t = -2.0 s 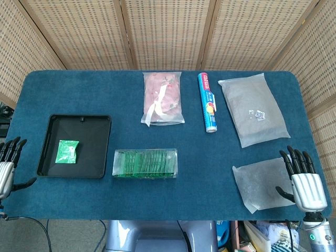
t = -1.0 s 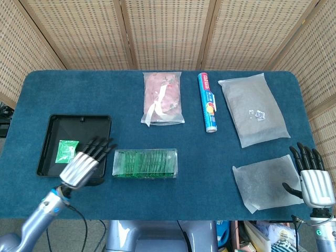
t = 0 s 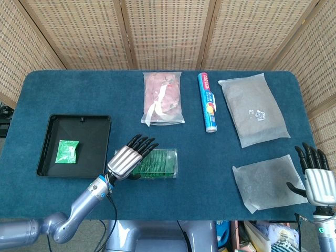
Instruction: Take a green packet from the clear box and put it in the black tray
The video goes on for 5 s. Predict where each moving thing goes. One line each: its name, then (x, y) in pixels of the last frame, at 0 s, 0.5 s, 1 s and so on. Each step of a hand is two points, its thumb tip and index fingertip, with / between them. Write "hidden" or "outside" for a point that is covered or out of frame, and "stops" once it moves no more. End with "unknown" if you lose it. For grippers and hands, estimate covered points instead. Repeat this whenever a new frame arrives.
clear plastic box with lid: (145, 164) (146, 162) (146, 163) (145, 163) (145, 160) (145, 157) (146, 156) (147, 157) (145, 149) (144, 149) (140, 144)
green packet: (142, 163) (142, 163) (142, 163) (142, 163) (142, 163) (142, 162) (143, 161) (144, 160) (143, 153) (142, 153) (138, 150)
left hand: (141, 176)/(159, 144) (144, 171)/(161, 143) (140, 164)/(154, 134) (136, 156)/(144, 131) (136, 147)/(143, 126) (134, 141)/(139, 130) (134, 140)/(137, 134) (135, 144)/(136, 140) (131, 137)/(122, 138) (127, 138)/(110, 136) (119, 130)/(103, 130)
right hand: (287, 183)/(295, 146) (288, 183)/(296, 146) (287, 183)/(296, 146) (286, 183)/(294, 147) (285, 184)/(293, 147) (284, 185)/(290, 148) (284, 185)/(290, 149) (284, 185)/(290, 150) stops

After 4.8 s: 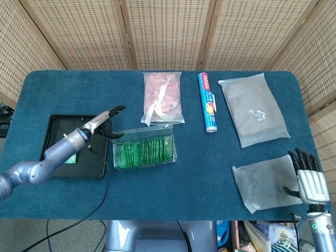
clear plastic box with lid: (144, 147) (134, 141) (134, 139) (133, 135) stops
green packet: (142, 153) (131, 144) stops
left hand: (124, 134)/(108, 134) (112, 124)/(97, 124) (107, 121)/(91, 121) (104, 117)/(87, 119) (103, 117)/(85, 118) (104, 120)/(97, 101) (119, 142)/(127, 131) (122, 141)/(128, 133) (125, 141)/(131, 134) (128, 141)/(133, 134) (129, 141)/(133, 136)

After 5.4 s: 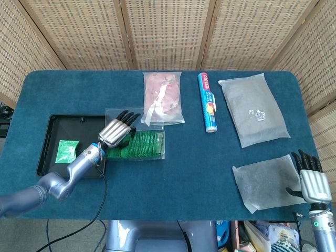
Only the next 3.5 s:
green packet: (131, 144) (131, 144) (131, 144) (130, 141) (110, 133) (85, 129) (60, 143) (61, 157)
left hand: (129, 142)/(132, 138) (131, 141)/(133, 139) (131, 139)/(133, 138) (130, 134)/(132, 132) (106, 126)/(107, 124) (76, 123)/(77, 118) (51, 138)/(54, 116) (50, 144)/(48, 112)

